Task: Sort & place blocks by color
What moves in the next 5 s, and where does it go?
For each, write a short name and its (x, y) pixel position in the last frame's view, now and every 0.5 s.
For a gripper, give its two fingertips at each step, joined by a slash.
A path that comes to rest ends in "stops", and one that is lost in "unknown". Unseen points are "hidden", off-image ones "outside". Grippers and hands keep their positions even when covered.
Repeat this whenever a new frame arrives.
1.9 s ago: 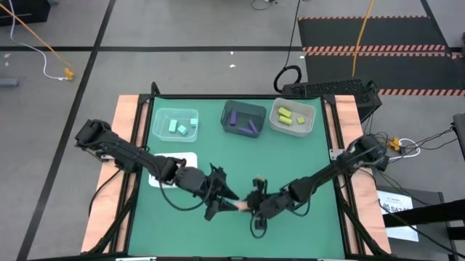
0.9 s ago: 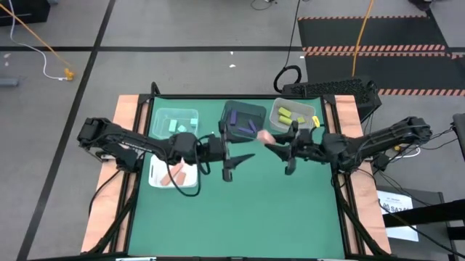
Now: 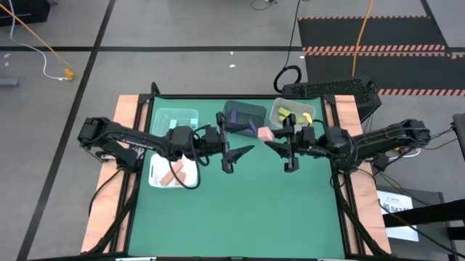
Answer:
pink block: (266, 134) (248, 136) (246, 135) (238, 125) hidden hidden hidden (184, 171) stops
robot's left gripper: (251, 126)/(254, 145) (252, 123)/(255, 141) (253, 130)/(254, 138) (250, 119)/(251, 127) (218, 126)/(220, 131) (177, 154)/(182, 158) (173, 159)/(182, 166) (167, 158)/(178, 168) (163, 131)/(171, 145) (157, 118)/(162, 134) (178, 129)/(180, 146)
robot's right gripper: (267, 139)/(267, 133) (249, 145)/(248, 138) (247, 146)/(247, 137) (255, 139)/(258, 125) (267, 123)/(274, 112) (269, 123)/(276, 112) (270, 122)/(277, 112) (270, 122)/(277, 112) (274, 123)/(282, 114) (276, 126)/(283, 119) (277, 129)/(285, 122)

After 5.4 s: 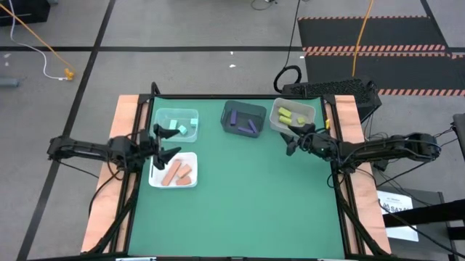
robot's right gripper: (280, 133)/(287, 127) (281, 134)/(288, 128) (281, 134)/(288, 128) (286, 127)/(292, 122) (299, 119)/(303, 114) (309, 116)/(310, 111) stops

